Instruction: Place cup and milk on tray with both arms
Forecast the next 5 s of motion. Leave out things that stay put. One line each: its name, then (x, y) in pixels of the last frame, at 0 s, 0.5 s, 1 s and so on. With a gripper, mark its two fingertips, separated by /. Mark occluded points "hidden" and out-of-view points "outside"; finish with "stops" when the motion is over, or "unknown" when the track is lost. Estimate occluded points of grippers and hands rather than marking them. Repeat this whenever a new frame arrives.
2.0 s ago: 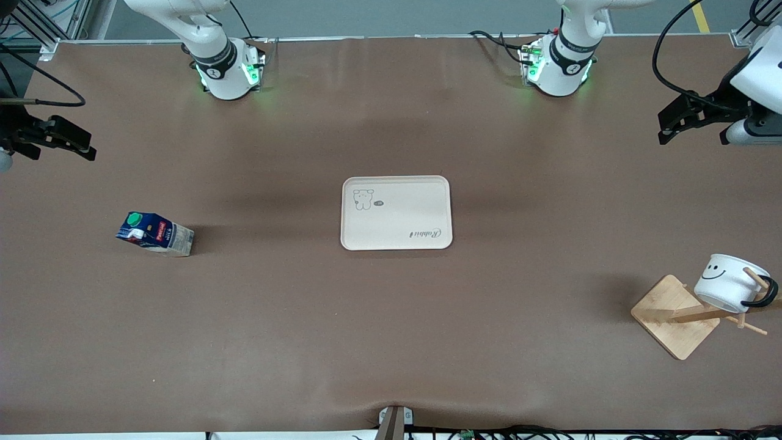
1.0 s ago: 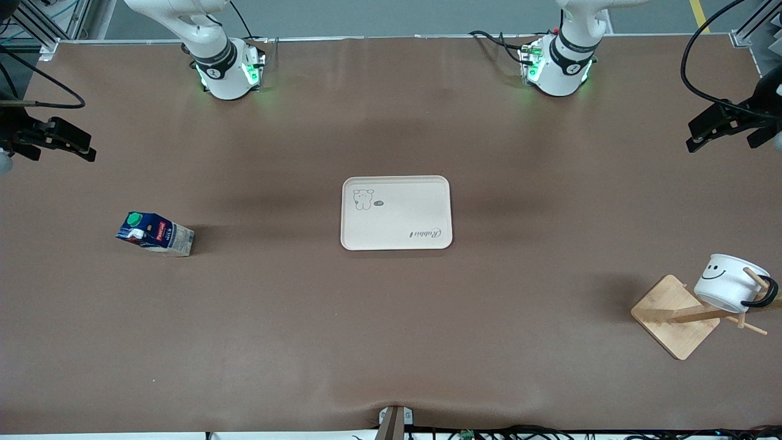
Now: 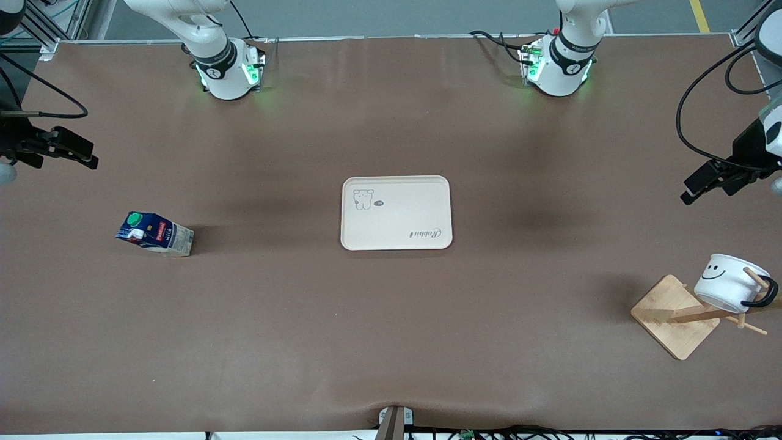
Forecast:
blue and white milk carton: (156, 233) (156, 233) (156, 233) (156, 233) (156, 233) (156, 233) (156, 233) (159, 229) (151, 232) (131, 232) (124, 229)
white smiley mug: (733, 282) (733, 282) (733, 282) (733, 283) (732, 285) (732, 288) (725, 290) (694, 268) (663, 252) (566, 230) (472, 205)
robot's left gripper: (686, 201)/(725, 192) (700, 212)/(733, 203) (707, 232)/(743, 227) (710, 252)/(748, 249) (700, 268)/(730, 266) (702, 274)/(707, 273) (695, 275)/(699, 275) (673, 254)/(676, 254) (647, 239)/(650, 238) (552, 220)/(555, 220) (451, 196)/(454, 194)
robot's right gripper: (44, 164)/(95, 164) (54, 172)/(103, 172) (73, 190)/(118, 190) (84, 211)/(126, 211) (102, 226)/(140, 227) (113, 229)/(149, 231) (125, 228)/(156, 230) (131, 224)/(154, 226) (123, 227)/(146, 228) (102, 227)/(126, 229) (85, 221)/(111, 223)

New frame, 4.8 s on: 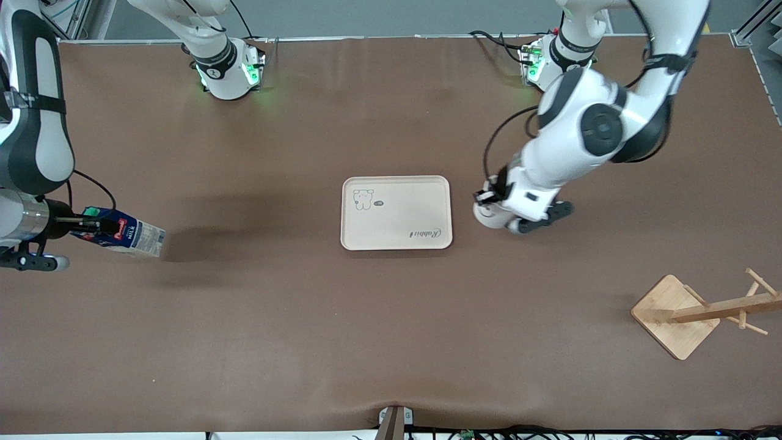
blue and white milk carton: (122, 232) (126, 224) (171, 216) (216, 207) (265, 199) (319, 199) (363, 204) stops
white smiley mug: (495, 211) (434, 196) stops
robot's left gripper: (482, 201)/(484, 200) (418, 196)/(421, 194) (418, 204)/(420, 203) (414, 198)/(416, 196) (411, 201)/(420, 195) (416, 216)/(443, 195) (500, 226)/(535, 204) (567, 212)/(607, 193) (614, 186)/(661, 174) (645, 172)/(696, 165) (675, 163)/(729, 159)
robot's right gripper: (90, 225)/(115, 228) (97, 218)/(123, 219) (156, 207)/(183, 209) (190, 201)/(215, 205) (244, 190)/(270, 195) (296, 187)/(321, 195) (349, 195)/(372, 200) (352, 197)/(376, 201) (345, 197)/(374, 201) (336, 196)/(373, 202) (297, 193)/(338, 203)

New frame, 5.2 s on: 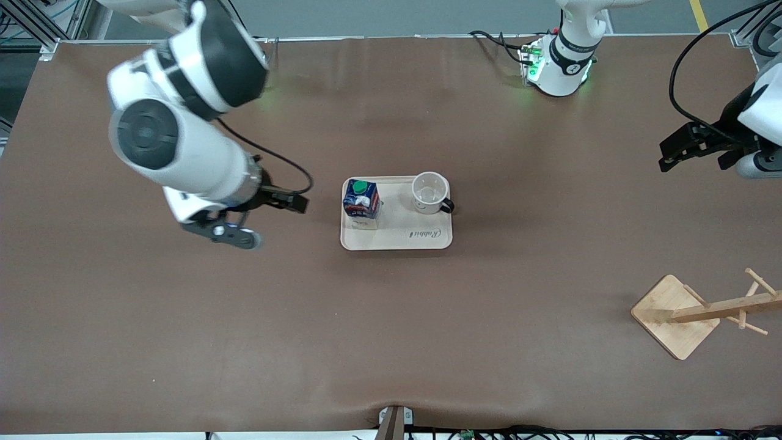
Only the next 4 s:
robot's left gripper: (664, 167)/(718, 165) (654, 163)/(708, 162) (653, 157)/(706, 156) (661, 141)/(716, 139) stops
robot's right gripper: (256, 195)/(298, 207) (159, 189)/(199, 206) (71, 186)/(114, 194) (70, 151)/(119, 157) (66, 154)/(116, 157) (66, 154)/(116, 157) (63, 154)/(113, 157) (63, 154)/(113, 157) (48, 149)/(97, 155)

